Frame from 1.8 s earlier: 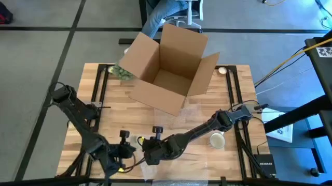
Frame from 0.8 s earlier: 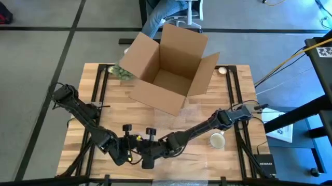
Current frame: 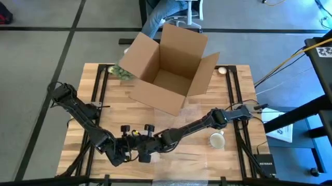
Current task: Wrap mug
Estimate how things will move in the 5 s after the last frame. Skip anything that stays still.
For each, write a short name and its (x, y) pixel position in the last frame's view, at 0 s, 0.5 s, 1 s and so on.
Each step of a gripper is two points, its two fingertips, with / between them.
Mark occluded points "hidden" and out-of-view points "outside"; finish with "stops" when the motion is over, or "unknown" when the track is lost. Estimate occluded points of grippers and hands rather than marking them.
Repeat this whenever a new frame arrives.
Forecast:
left gripper: (138, 142)/(138, 144) (136, 137)/(134, 147) (119, 139)/(119, 149) (123, 141)/(123, 150) (131, 143)/(130, 149) (132, 144)/(131, 150) (136, 143)/(135, 147) (139, 142)/(138, 145) (137, 141)/(137, 144) stops

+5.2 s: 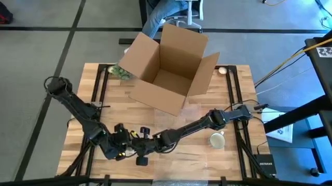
right gripper: (131, 149)/(131, 141) (137, 147)/(137, 138) (145, 146)/(146, 137) (138, 146)/(138, 138) (136, 147)/(137, 139) (135, 147)/(136, 139) (134, 147)/(135, 140) (134, 146)/(134, 139) (133, 147)/(134, 140) stops

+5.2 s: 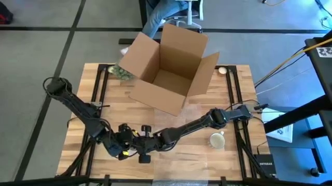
bubble wrap sheet: (133, 146) (134, 146) (135, 146) (138, 147) (139, 148) (138, 151) (138, 153) (137, 153) (137, 151) stops
right gripper: (133, 147)/(133, 141) (135, 145)/(136, 138) (142, 145)/(142, 138) (142, 146)/(142, 141) (141, 148)/(141, 143) (141, 150)/(141, 146) (140, 150)/(140, 146) (140, 150)/(140, 146) (138, 149)/(138, 144) (137, 146)/(137, 142) (137, 145)/(137, 141)

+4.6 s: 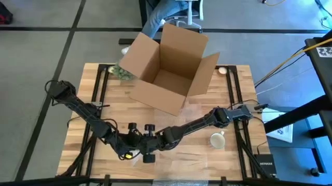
left gripper: (143, 140)/(143, 144) (138, 138)/(137, 147) (138, 138)/(137, 146) (139, 138)/(138, 144) (137, 138)/(136, 143) (134, 137)/(134, 141) (130, 139)/(129, 143) (125, 141)/(125, 145) (133, 142)/(133, 145) (132, 141)/(131, 147) (131, 141)/(130, 148)

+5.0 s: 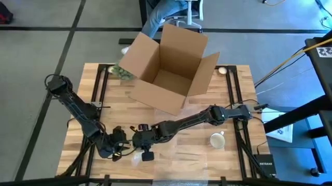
white mug: hidden (140, 147) hidden hidden hidden (160, 84) hidden hidden hidden hidden (174, 83)
bubble wrap sheet: (140, 149) (140, 149) (142, 148) (148, 126) (155, 105) (161, 84) (164, 75) (167, 74) hidden hidden (175, 84)
right gripper: (133, 144)/(133, 139) (139, 146)/(137, 142) (139, 149)/(138, 146) (147, 130)/(146, 127) (154, 111)/(155, 107) (162, 91)/(163, 88) (161, 75)/(162, 72) (163, 73)/(164, 70) (167, 80)/(168, 76) (165, 78)/(167, 70) (162, 77)/(165, 68)

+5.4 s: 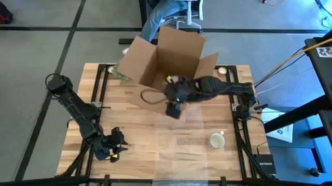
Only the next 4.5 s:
white mug: (217, 141) hidden hidden hidden hidden hidden (183, 137) stops
right gripper: (166, 94)/(168, 85) (184, 125)/(188, 117) (199, 144)/(205, 137) (209, 143)/(215, 137) (210, 143)/(213, 140) (205, 141)/(207, 138) (182, 140)/(184, 138) (176, 140)/(178, 137) stops

